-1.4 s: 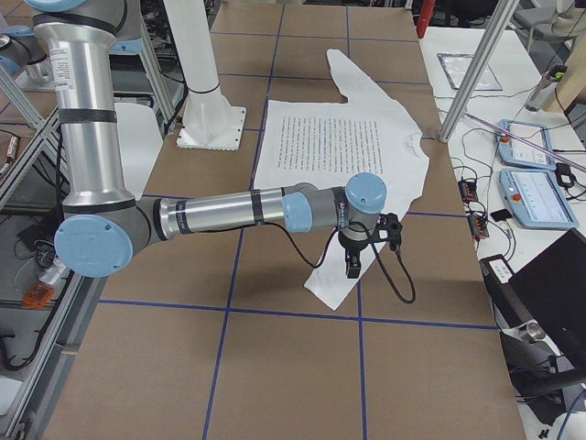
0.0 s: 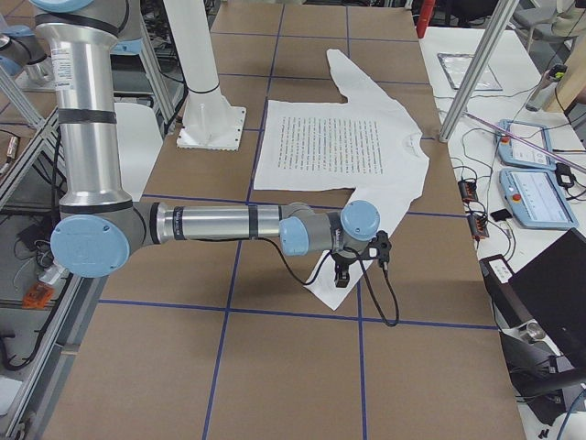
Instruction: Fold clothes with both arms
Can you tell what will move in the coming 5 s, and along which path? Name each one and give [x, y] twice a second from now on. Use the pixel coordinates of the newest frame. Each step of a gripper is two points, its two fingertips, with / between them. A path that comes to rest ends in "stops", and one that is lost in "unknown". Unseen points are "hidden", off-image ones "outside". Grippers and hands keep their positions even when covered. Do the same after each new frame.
white long-sleeved printed shirt: [349, 160] [349, 160] [349, 160] [349, 160] [349, 160] [349, 160] [349, 159] [349, 157] [349, 154] [347, 150] [345, 146]
robot's right gripper: [338, 250]/[338, 279] [346, 267]/[340, 295] [343, 276]/[337, 300] [339, 285]/[333, 309] [337, 289]/[331, 311] [335, 293]/[331, 307] [336, 296]/[335, 296] [348, 268]/[347, 268] [364, 206]/[364, 206] [376, 157]/[376, 157] [372, 107]/[371, 108]

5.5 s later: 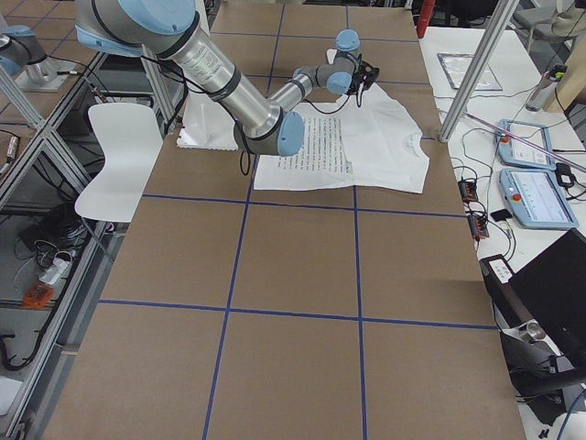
robot's left gripper: outside outside outside outside outside outside [338, 3]/[335, 8] [339, 25]/[336, 30] [338, 40]/[338, 44] [334, 48]/[334, 51] [333, 50]/[333, 53]
robot's right gripper: [357, 94]/[357, 94] [355, 92]/[355, 93] [356, 89]/[356, 90] [359, 87]/[359, 87] [368, 85]/[365, 88] [372, 75]/[364, 85] [374, 73]/[359, 89] [369, 93]/[354, 110] [365, 109]/[349, 126] [365, 113]/[349, 130] [364, 114]/[349, 132]

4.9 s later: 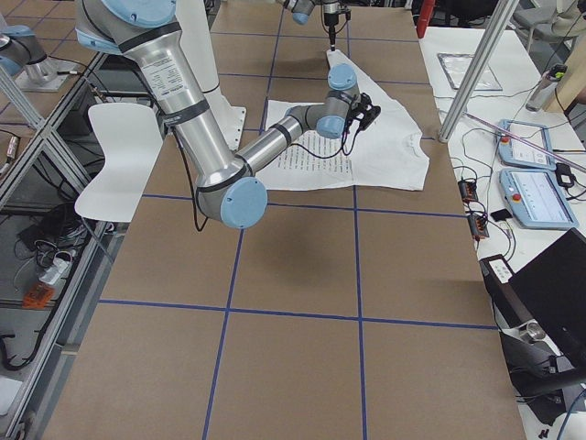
robot's left gripper: [333, 49]/[333, 53] [333, 50]/[333, 53] [332, 52]/[332, 54] [334, 52]/[334, 52] [344, 59]/[344, 59] [361, 79]/[361, 79] [374, 111]/[374, 111] [363, 130]/[363, 130] [355, 136]/[355, 136] [343, 147]/[343, 147] [351, 148]/[351, 148]
robot's right gripper: [364, 114]/[349, 132] [364, 114]/[349, 131] [364, 113]/[349, 131] [364, 113]/[349, 131] [368, 116]/[352, 134] [366, 129]/[350, 147] [363, 134]/[347, 152] [361, 137]/[345, 156] [361, 148]/[344, 167] [359, 161]/[343, 181] [360, 164]/[343, 183]

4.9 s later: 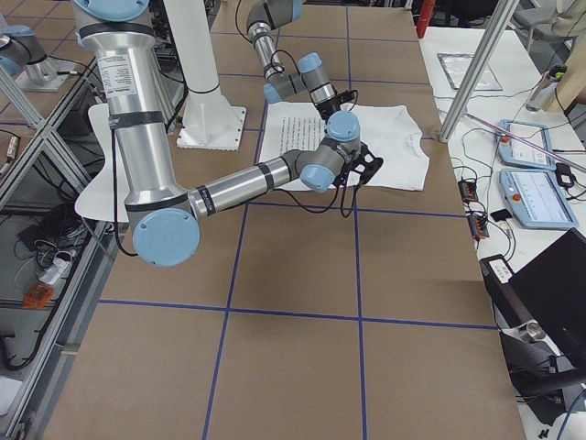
robot's left gripper: [347, 150]/[348, 150] [358, 147]/[358, 147] [360, 149]/[365, 147] [357, 145]/[367, 141] [349, 118]/[356, 118] [343, 101]/[347, 100] stops
robot's right gripper: [360, 164]/[343, 183] [359, 165]/[342, 184] [358, 167]/[341, 186] [350, 159]/[334, 178] [315, 157]/[299, 174] [285, 167]/[270, 181] [272, 175]/[259, 186] [267, 177]/[254, 188] [264, 182]/[253, 192] [262, 184]/[254, 191] [257, 185]/[255, 187]

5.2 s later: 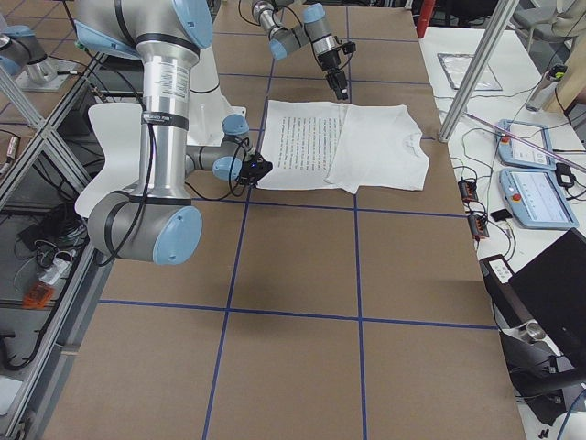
white long-sleeved printed shirt: [342, 148] [342, 147] [342, 147] [342, 147] [342, 147] [342, 147] [336, 143] [329, 139] [329, 137] [337, 138] [345, 138]
robot's left gripper: [341, 100]/[346, 100] [319, 102]/[323, 104] [284, 96]/[287, 101] [273, 97]/[276, 103] [271, 100]/[273, 106] [271, 104]/[271, 104] [267, 96]/[267, 96] [255, 87]/[255, 87] [252, 84]/[252, 84] [278, 80]/[278, 80] [316, 81]/[316, 81]
robot's right gripper: [256, 185]/[255, 186] [255, 183]/[254, 184] [254, 182]/[254, 182] [254, 181]/[254, 182] [254, 181]/[254, 182] [254, 181]/[254, 181] [253, 175]/[252, 175] [244, 164]/[243, 164] [244, 157]/[243, 157] [270, 151]/[269, 151] [305, 148]/[304, 149]

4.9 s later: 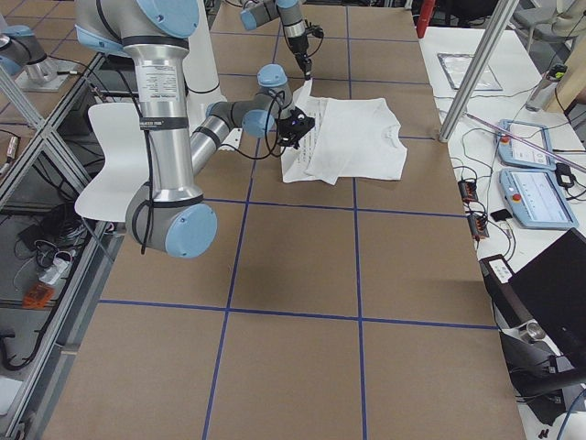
white long-sleeved printed shirt: [343, 138] [349, 138] [354, 137] [358, 137] stops
robot's left gripper: [309, 81]/[309, 81] [340, 87]/[340, 88] [359, 90]/[359, 90] [371, 91]/[371, 91] [378, 91]/[379, 91] [380, 93]/[380, 93] [378, 94]/[380, 95] [380, 90]/[382, 91] [378, 85]/[380, 86] stops
robot's right gripper: [298, 148]/[297, 149] [334, 157]/[333, 158] [360, 162]/[360, 163] [380, 171]/[379, 171] [392, 172]/[392, 172] [388, 176]/[387, 176] [386, 177]/[385, 179] [394, 167]/[383, 180] [371, 169]/[356, 184] [344, 166]/[329, 181] [334, 170]/[318, 183]

